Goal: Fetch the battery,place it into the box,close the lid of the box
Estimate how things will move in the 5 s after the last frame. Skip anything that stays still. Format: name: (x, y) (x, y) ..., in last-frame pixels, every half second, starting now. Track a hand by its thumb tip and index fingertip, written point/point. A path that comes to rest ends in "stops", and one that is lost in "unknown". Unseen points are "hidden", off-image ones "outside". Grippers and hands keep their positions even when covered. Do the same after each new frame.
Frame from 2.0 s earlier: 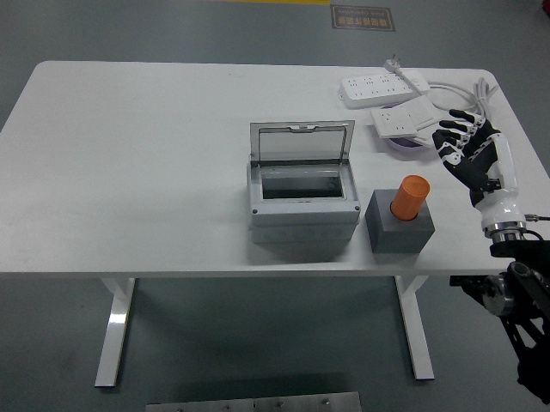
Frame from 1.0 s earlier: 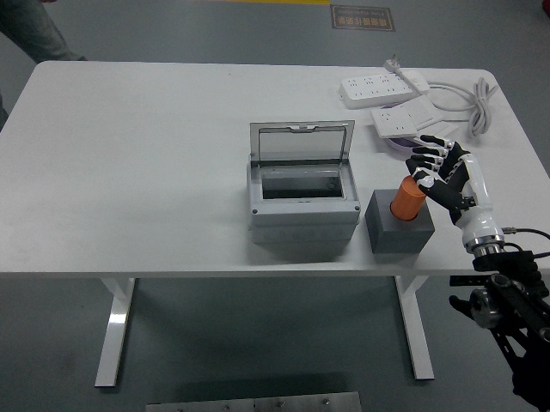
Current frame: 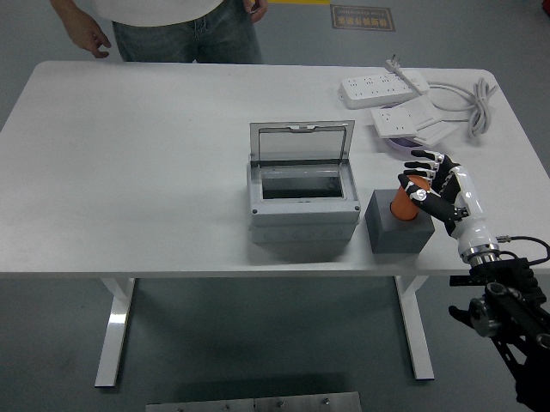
black and white robot hand: (400, 176)/(412, 153) (396, 179)/(407, 156) (399, 181)/(410, 157) (397, 182)/(406, 162) (393, 183)/(402, 163) (390, 184)/(399, 164) (390, 186)/(398, 166) (392, 187)/(397, 170) (396, 186)/(398, 176) (399, 185)/(400, 179) (400, 183)/(400, 179)
human hand on the left: (110, 46)/(108, 55) (159, 27)/(168, 24) (191, 27)/(192, 35) (196, 9)/(182, 14) outside (170, 40)/(178, 37) (236, 84)/(234, 100) (246, 139)/(255, 150) (242, 147)/(257, 158) stops
human hand on the right: (248, 11)/(253, 21) (345, 62)/(344, 69) (283, 46)/(280, 59) outside (302, 53)/(308, 61) (316, 65)/(319, 75) (310, 101)/(318, 117) (306, 119)/(309, 149) (300, 117)/(306, 154) (300, 110)/(307, 154) (301, 107)/(307, 154)

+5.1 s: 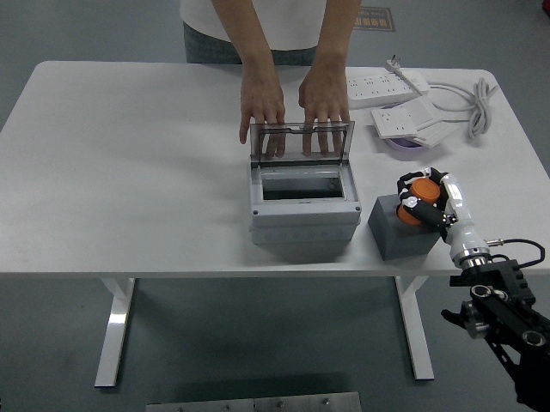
orange cylindrical battery: (418, 202) (415, 196) (412, 177) (400, 155) (363, 159) (322, 169) (304, 171) (296, 167) (295, 170) (296, 172) (299, 175)
black and white robot hand: (400, 183)/(400, 179) (393, 172)/(393, 167) (387, 155)/(386, 149) (370, 140)/(369, 134) (330, 152)/(329, 145) (287, 166)/(287, 157) (266, 171)/(267, 160) (259, 169)/(259, 157) (257, 171)/(256, 161) stops

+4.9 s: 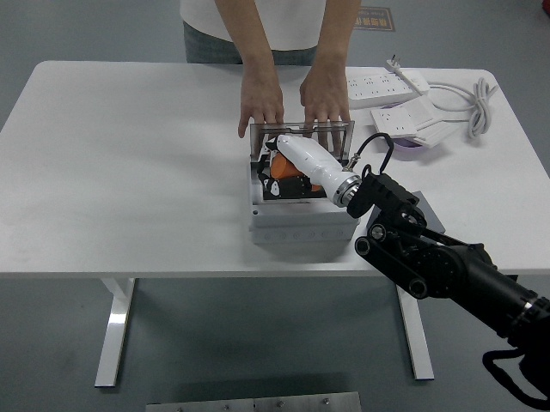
orange cylindrical battery: (298, 173) (297, 184) (287, 188) stops
black and white robot hand: (260, 173)/(260, 164) (261, 178)/(257, 161) (268, 180)/(268, 159) (287, 165)/(288, 148) (306, 138)/(304, 128) (306, 90)/(309, 83) (294, 88)/(300, 82) (280, 88)/(290, 91) (272, 109)/(281, 110) (274, 121)/(284, 119) (275, 125)/(287, 121)

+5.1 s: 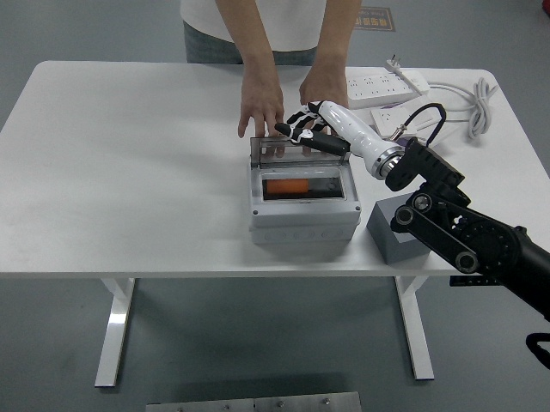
transparent hinged box lid: (302, 150) (302, 154) (302, 154) (301, 158) (301, 160) (305, 171) (309, 186) stops
black and white robot hand: (275, 126)/(287, 122) (275, 125)/(288, 119) (276, 129)/(289, 124) (276, 135)/(288, 130) (276, 138)/(289, 133) (278, 142)/(291, 138) (284, 141)/(296, 138) (312, 112)/(323, 110) (401, 56)/(397, 60) (465, 45)/(443, 54) (490, 51)/(461, 59)
human hand on the left: (241, 137)/(258, 157) (241, 137)/(258, 157) (241, 137)/(258, 157) (241, 137)/(258, 157) (241, 137)/(258, 157) (241, 137)/(259, 157) (237, 129)/(252, 143) (173, 61)/(176, 69) outside outside outside
human hand on the right: (302, 106)/(307, 154) (302, 106)/(307, 154) (302, 106)/(307, 154) (302, 106)/(307, 154) (303, 106)/(307, 154) (303, 106)/(308, 154) (304, 106)/(308, 153) (274, 76)/(279, 104) outside outside outside

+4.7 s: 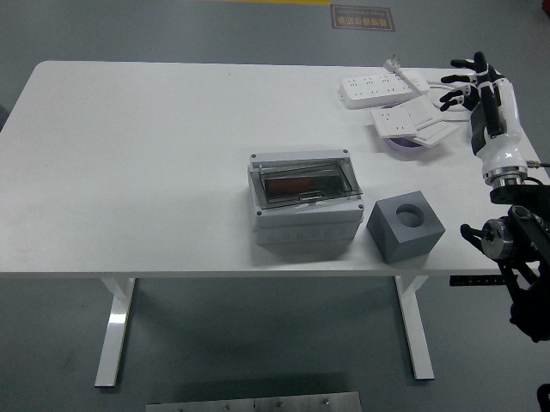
black and white robot hand: (479, 52)/(451, 63) (498, 50)/(467, 57) (512, 52)/(479, 56) (496, 72)/(464, 76) (470, 84)/(442, 87) (458, 81)/(433, 84) (460, 80)/(437, 84) (472, 66)/(452, 71) (491, 39)/(472, 44) (504, 25)/(486, 29) (508, 30)/(494, 30)

